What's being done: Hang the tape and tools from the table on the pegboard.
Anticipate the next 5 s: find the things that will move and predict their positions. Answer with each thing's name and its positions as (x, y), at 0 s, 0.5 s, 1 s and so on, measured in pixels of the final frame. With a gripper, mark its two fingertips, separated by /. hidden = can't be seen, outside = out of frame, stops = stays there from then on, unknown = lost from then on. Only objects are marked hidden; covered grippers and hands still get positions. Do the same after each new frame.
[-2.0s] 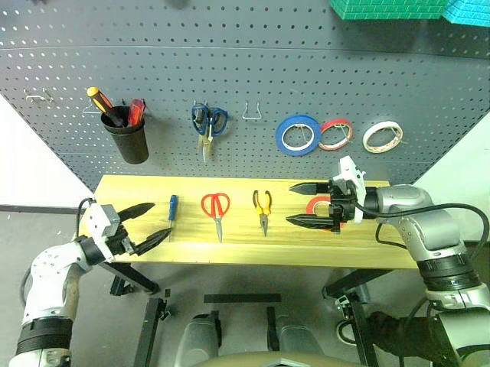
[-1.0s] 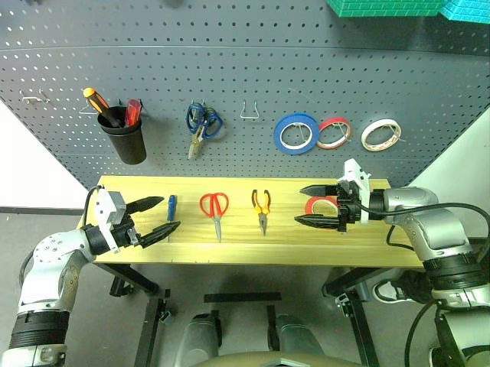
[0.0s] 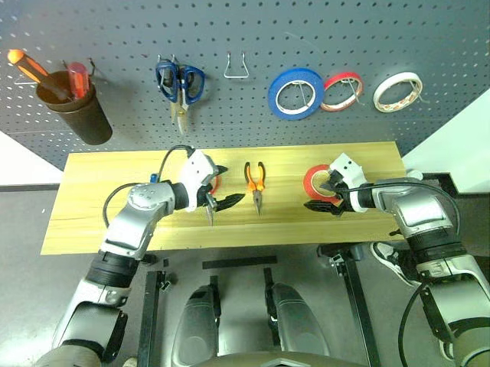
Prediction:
wide red tape roll: (324, 184) (322, 173) (322, 171) (317, 171) (318, 175) (322, 145) (322, 125) (322, 106) (319, 114) (319, 118) (327, 119)
orange-handled pliers: (256, 185) (251, 176) (252, 173) (253, 174) (254, 177) (252, 185) (249, 192) (247, 199) (247, 199) (249, 200) (254, 200)
red scissors: (207, 193) (200, 185) (200, 183) (201, 183) (203, 184) (202, 193) (201, 200) (199, 206) (200, 206) (202, 206) (207, 205)
blue screwdriver: (153, 197) (145, 191) (145, 189) (145, 189) (149, 190) (151, 199) (152, 207) (152, 214) (153, 215) (156, 214) (161, 213)
left gripper: (228, 169)/(245, 195) (242, 173)/(257, 200) (243, 173)/(260, 200) (241, 173)/(256, 200) (229, 164)/(244, 195) (226, 143)/(243, 176) (226, 124)/(245, 158) (226, 105)/(247, 139) (221, 109)/(243, 142) (200, 142)/(222, 168) (185, 170)/(209, 189)
right gripper: (319, 186)/(304, 204) (320, 177)/(306, 194) (313, 171)/(305, 188) (312, 182)/(309, 187) (314, 188)/(309, 198) (315, 158)/(309, 168) (314, 138)/(307, 147) (312, 117)/(304, 126) (315, 121)/(302, 144) (306, 156)/(293, 180) (292, 174)/(275, 191)

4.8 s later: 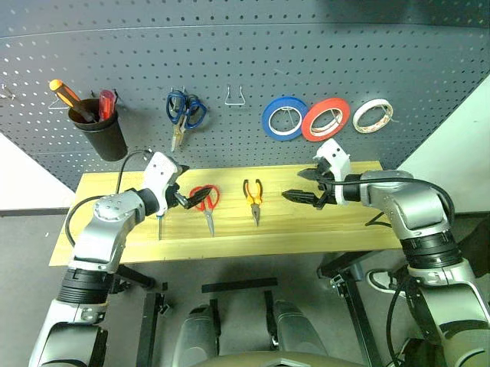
wide red tape roll: (325, 119) (330, 119) (338, 106) (346, 93) (346, 89) (345, 88) (346, 88) (347, 88) (343, 93) (333, 104) (319, 115)
orange-handled pliers: (253, 200) (256, 200) (256, 192) (256, 185) (253, 183) (251, 182) (251, 182) (251, 181) (257, 160) (251, 113) (232, 64)
red scissors: (206, 206) (208, 204) (206, 197) (204, 190) (202, 188) (201, 188) (201, 188) (202, 188) (202, 191) (202, 197) (198, 205)
blue screwdriver: (160, 213) (162, 212) (158, 204) (155, 197) (152, 196) (151, 196) (151, 196) (151, 196) (151, 198) (152, 205) (150, 213)
left gripper: (189, 167)/(212, 188) (180, 175)/(205, 190) (182, 177)/(204, 195) (183, 179)/(202, 200) (180, 174)/(199, 198) (176, 170)/(195, 194) (175, 171)/(195, 195) (176, 172)/(195, 196) (173, 156)/(192, 183) (162, 131)/(183, 159) (148, 108)/(173, 137)
right gripper: (297, 174)/(282, 194) (286, 175)/(265, 185) (274, 171)/(255, 182) (262, 166)/(245, 178) (255, 168)/(240, 180) (252, 176)/(238, 185) (253, 180)/(240, 187) (255, 182)/(247, 187) (259, 164)/(252, 169) (251, 121)/(244, 125) (233, 75)/(224, 78)

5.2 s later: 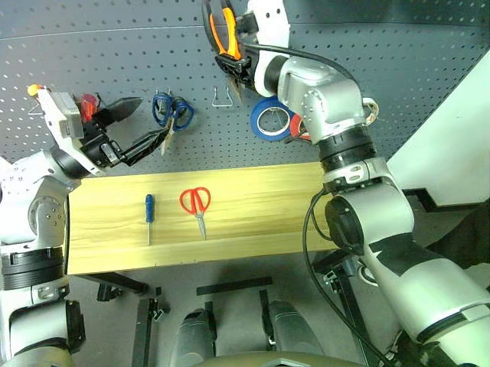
wide red tape roll: (313, 120) (312, 122) (312, 122) (312, 122) (312, 122) (312, 122) (317, 123) (326, 125) (332, 125) (337, 120) (340, 107)
orange-handled pliers: (224, 44) (218, 48) (212, 64) (216, 57) (216, 49) (222, 61) (227, 93) (240, 94) (245, 94) (246, 87) (243, 73)
red scissors: (197, 208) (196, 209) (197, 209) (197, 209) (197, 209) (198, 209) (201, 209) (207, 208) (210, 207) (211, 203) (207, 197)
blue screwdriver: (149, 216) (149, 218) (150, 218) (150, 218) (150, 218) (151, 218) (155, 216) (161, 214) (164, 213) (164, 209) (159, 203)
left gripper: (143, 99)/(169, 128) (145, 97)/(172, 127) (147, 100)/(174, 129) (146, 101)/(173, 129) (146, 105)/(173, 130) (148, 110)/(176, 133) (149, 112)/(177, 136) (155, 141)/(182, 159) (174, 164)/(206, 172) (181, 180)/(214, 183) (186, 190)/(218, 194)
right gripper: (226, 56)/(216, 59) (218, 56)/(207, 59) (213, 73)/(202, 75) (214, 65)/(204, 66) (213, 56)/(203, 57) (220, 70)/(211, 71) (233, 59)/(204, 74) (269, 96)/(251, 115) (278, 154)/(274, 183) (285, 162)/(285, 194) (287, 166)/(287, 198)

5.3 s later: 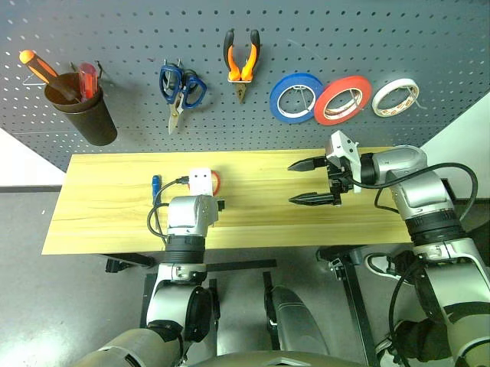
wide red tape roll: (342, 100) (341, 99) (342, 99) (342, 99) (342, 99) (342, 99) (341, 99) (341, 99) (341, 99) (343, 100) (341, 112)
orange-handled pliers: (241, 64) (240, 63) (240, 63) (240, 63) (240, 63) (239, 63) (239, 63) (239, 63) (239, 63) (243, 65) (247, 76)
red scissors: (205, 193) (204, 193) (200, 191) (194, 188) (193, 188) (192, 189) (191, 190) (190, 190) (195, 189) (200, 183) (215, 154)
left gripper: (188, 196)/(220, 200) (193, 196)/(213, 199) (196, 198)/(206, 199) (194, 199)/(201, 199) (184, 197)/(201, 199) (174, 196)/(201, 199) (175, 199)/(196, 202) (183, 203)/(190, 204) (189, 203)/(193, 205) (192, 201)/(196, 203) (203, 180)/(209, 183)
right gripper: (288, 169)/(289, 200) (288, 170)/(289, 202) (289, 169)/(290, 201) (289, 168)/(290, 200) (289, 167)/(290, 199) (289, 165)/(289, 198) (290, 164)/(289, 197) (291, 164)/(289, 196) (290, 162)/(290, 195) (288, 150)/(288, 183) (286, 127)/(284, 161)

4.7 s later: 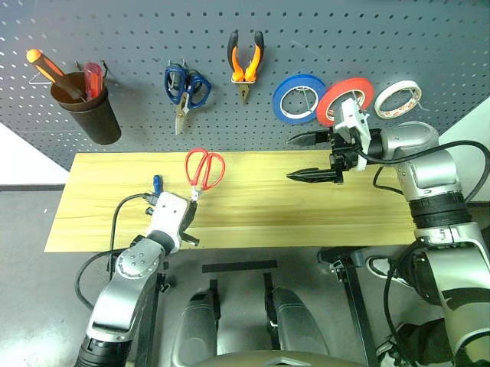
wide red tape roll: (345, 102) (339, 116) (335, 123) (334, 123) (336, 122) (335, 122) (336, 123) (341, 123) (345, 119) (350, 106) (344, 101)
orange-handled pliers: (245, 66) (247, 81) (246, 88) (246, 90) (247, 91) (246, 91) (247, 91) (251, 92) (253, 85) (251, 69) (242, 64)
red scissors: (201, 179) (208, 139) (195, 113) (193, 112) (198, 119) (189, 123) (191, 123) (202, 122) (194, 117) (185, 104) (183, 102)
blue screwdriver: (158, 199) (163, 205) (165, 209) (165, 210) (166, 210) (165, 210) (166, 210) (168, 209) (168, 205) (164, 198) (158, 199)
left gripper: (192, 200)/(197, 202) (197, 166)/(204, 170) (187, 144)/(194, 148) (187, 140)/(192, 143) (190, 144)/(201, 146) (168, 144)/(201, 147) (144, 167)/(179, 169) (129, 179)/(163, 180) (135, 186)/(166, 189) (144, 186)/(172, 189) (147, 190)/(166, 192)
right gripper: (286, 142)/(286, 176) (288, 118)/(287, 151) (292, 103)/(290, 137) (292, 101)/(290, 136) (292, 103)/(289, 139) (288, 112)/(286, 147) (268, 136)/(266, 170) (252, 147)/(251, 178) (255, 149)/(255, 180) (266, 153)/(266, 184) (271, 154)/(270, 184)

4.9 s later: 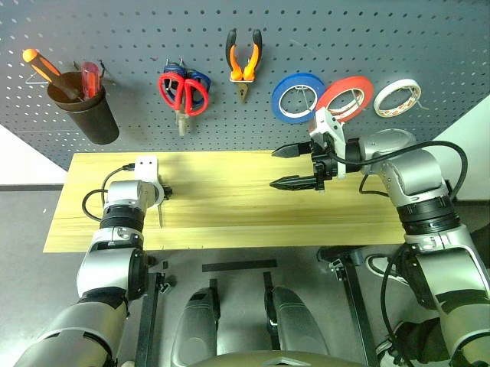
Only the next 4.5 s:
wide red tape roll: (345, 101) (340, 99) (342, 101) (341, 108) (340, 114) (339, 119) (337, 119) (337, 119) (337, 119) (335, 122)
orange-handled pliers: (243, 64) (238, 64) (242, 66) (245, 73) (247, 80) (248, 85) (247, 86) (247, 86) (247, 86) (247, 91)
red scissors: (183, 102) (183, 101) (182, 102) (187, 108) (191, 113) (196, 116) (194, 116) (190, 117) (185, 117) (191, 122)
blue screwdriver: (159, 198) (155, 205) (144, 190) (125, 133) (105, 76) (92, 48) (76, 55) (78, 77) (97, 119) (104, 122)
left gripper: (146, 189)/(168, 191) (151, 193)/(157, 193) (141, 182)/(148, 182) (121, 125)/(129, 124) (101, 68)/(109, 66) (90, 43)/(98, 41) (70, 50)/(80, 48) (76, 75)/(83, 73) (38, 58)/(93, 63) (172, 169)/(189, 200)
right gripper: (271, 154)/(269, 184) (273, 153)/(272, 183) (272, 125)/(271, 158) (274, 105)/(273, 139) (277, 85)/(275, 121) (280, 75)/(276, 111) (282, 86)/(278, 121) (283, 89)/(279, 125) (285, 92)/(282, 128) (296, 141)/(293, 171)

